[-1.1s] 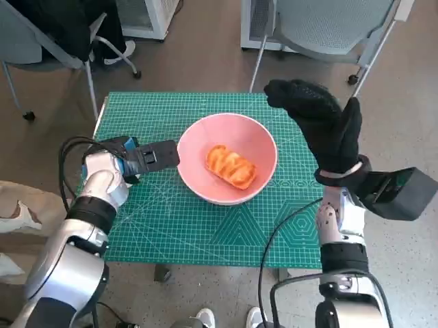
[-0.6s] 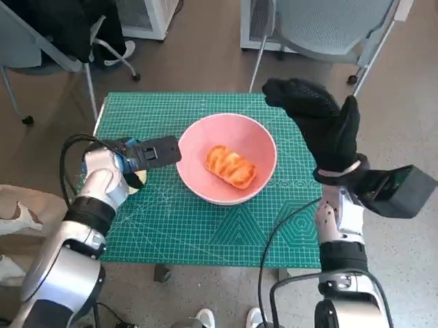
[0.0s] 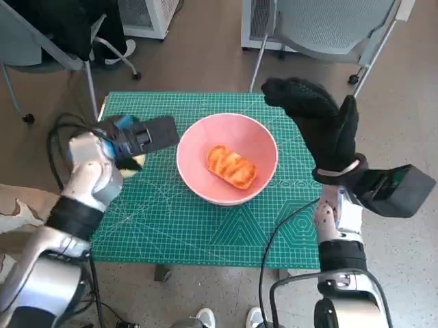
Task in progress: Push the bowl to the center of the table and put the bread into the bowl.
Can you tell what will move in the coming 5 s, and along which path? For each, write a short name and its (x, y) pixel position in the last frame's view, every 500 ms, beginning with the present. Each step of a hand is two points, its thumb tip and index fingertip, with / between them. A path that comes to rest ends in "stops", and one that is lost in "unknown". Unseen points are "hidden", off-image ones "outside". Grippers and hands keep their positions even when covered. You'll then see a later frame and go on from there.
pale round bread bun: (129, 162) hidden (161, 104) (211, 109) (229, 119) (239, 135) (250, 152) (243, 146) stops
left robot hand: (140, 167)/(139, 142) (144, 137)/(145, 97) (178, 121)/(181, 87) (226, 127)/(233, 94) (238, 133)/(249, 101) (231, 137)/(247, 94) (224, 141)/(244, 87) (219, 136)/(221, 71) (197, 120)/(191, 57) (163, 112)/(158, 53) (152, 118)/(151, 49)
right robot hand: (350, 96)/(264, 87) (350, 96)/(265, 86) (348, 98)/(263, 88) (348, 98)/(263, 87) (354, 98)/(267, 86) (357, 98)/(269, 85) (359, 97)/(270, 83) (358, 99)/(269, 84) (363, 94)/(268, 78) (371, 86)/(268, 66) (372, 82)/(265, 58)

